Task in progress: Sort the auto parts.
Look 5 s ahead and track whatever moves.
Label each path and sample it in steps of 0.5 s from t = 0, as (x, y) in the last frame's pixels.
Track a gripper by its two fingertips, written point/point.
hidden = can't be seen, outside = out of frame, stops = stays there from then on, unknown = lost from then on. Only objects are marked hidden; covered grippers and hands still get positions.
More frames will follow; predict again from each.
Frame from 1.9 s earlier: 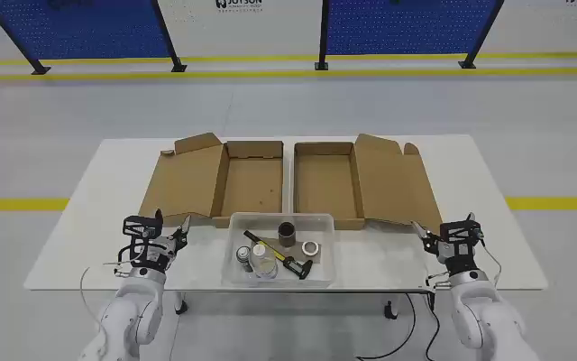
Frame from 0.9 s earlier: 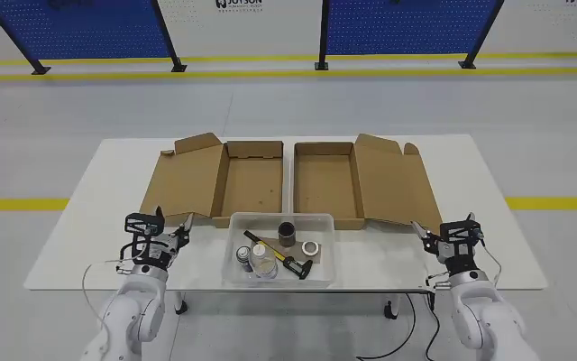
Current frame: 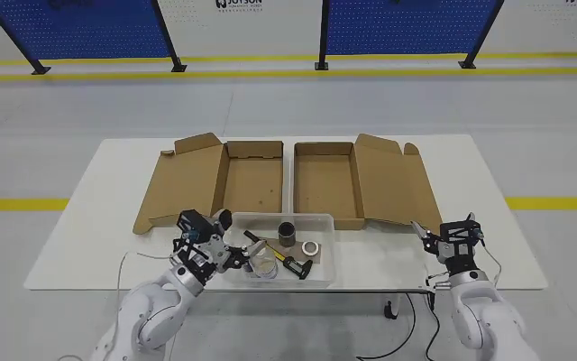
clear plastic bottle with white cap: (263, 261) (263, 261) (263, 261) (263, 261) (264, 260) (267, 258) (268, 252) (268, 234) (270, 233) (268, 225) (258, 197)
robot's left gripper: (226, 212)/(267, 246) (241, 231)/(277, 270) (251, 239)/(284, 281) (251, 240)/(285, 280) (253, 239)/(282, 271) (259, 242)/(278, 262) (259, 239)/(278, 259) (252, 216)/(273, 235) (266, 222)/(283, 248) (251, 202)/(271, 222) (247, 171)/(270, 186)

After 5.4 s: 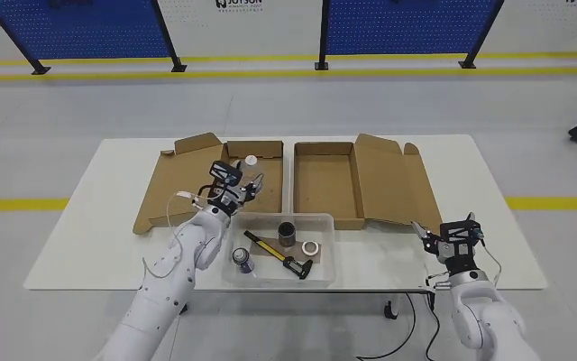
clear plastic bottle with white cap: (252, 177) (239, 175) (237, 178) (232, 181) stops
robot's left gripper: (240, 164)/(263, 176) (229, 162)/(251, 171) (222, 166)/(252, 177) (215, 162)/(257, 180) (203, 150)/(251, 169) (217, 183)/(260, 217) (229, 221)/(258, 269) (232, 221)/(261, 268) (244, 229)/(260, 280) (248, 234)/(257, 274) (247, 238)/(253, 274)

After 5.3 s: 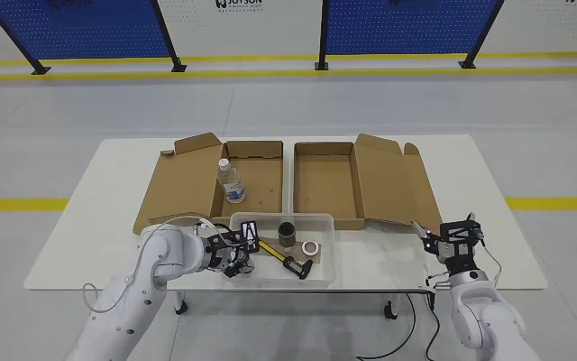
robot's left gripper: (247, 241)/(251, 273) (246, 242)/(249, 269) (245, 244)/(248, 270) (248, 246)/(250, 269) (251, 243)/(254, 262) (250, 244)/(253, 260) (250, 242)/(253, 263) (252, 231)/(255, 255) (248, 239)/(250, 267) (236, 250)/(235, 279) (235, 252)/(233, 280)

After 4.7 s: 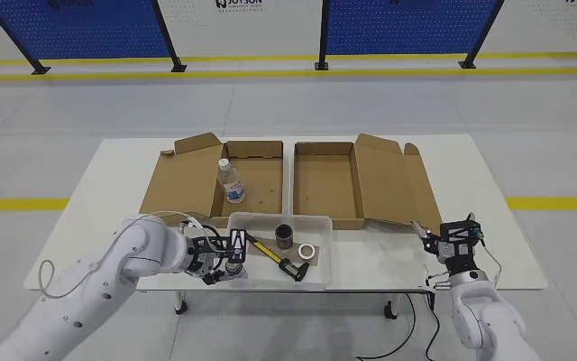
small blue spray can: (237, 269) (237, 269) (238, 269) (238, 269) (237, 269) (236, 269) (238, 269) (241, 268) (250, 264) (259, 260) (261, 250)
robot's left gripper: (233, 253)/(232, 281) (236, 251)/(234, 278) (235, 253)/(233, 276) (238, 254)/(235, 278) (238, 253)/(235, 279) (239, 256)/(236, 282) (240, 258)/(236, 282) (245, 255)/(242, 276) (250, 243)/(249, 265) (263, 245)/(263, 268) (263, 239)/(263, 262)

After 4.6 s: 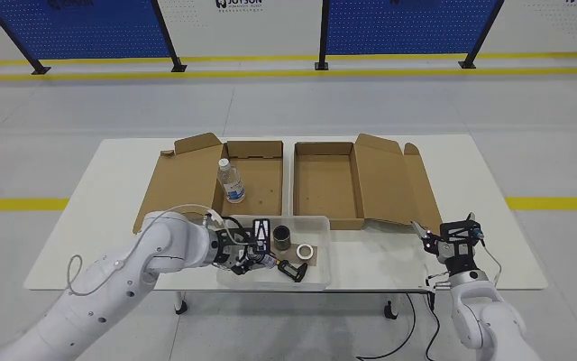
small blue spray can: (261, 259) (261, 248) (244, 208) (230, 198) (229, 200) stops
robot's left gripper: (263, 244)/(263, 267) (262, 233)/(263, 256) (242, 196)/(249, 217) (225, 188)/(236, 204) (225, 191)/(235, 206) (224, 191)/(236, 208) (218, 173)/(244, 210) (224, 159)/(253, 199) (260, 189)/(288, 236) (266, 212)/(293, 260) (248, 209)/(284, 243)

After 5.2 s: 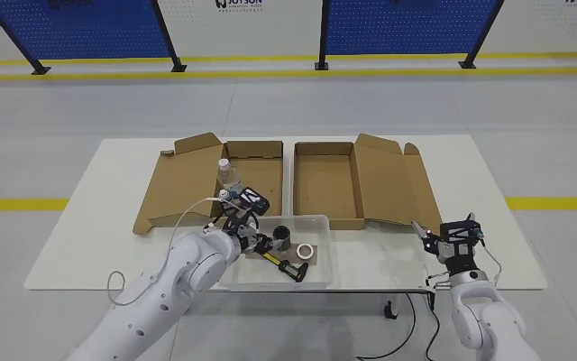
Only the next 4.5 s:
dark metal cylinder: (281, 237) (281, 237) (281, 237) (281, 238) (280, 238) (281, 240) (281, 242) (281, 242) (286, 234) (288, 228)
robot's left gripper: (244, 216)/(283, 245) (248, 224)/(288, 250) (242, 228)/(286, 239) (246, 229)/(279, 232) (255, 229)/(281, 232) (262, 234)/(285, 236) (266, 238)/(286, 239) (273, 239)/(280, 239) (277, 231)/(279, 231) (279, 226)/(281, 226)

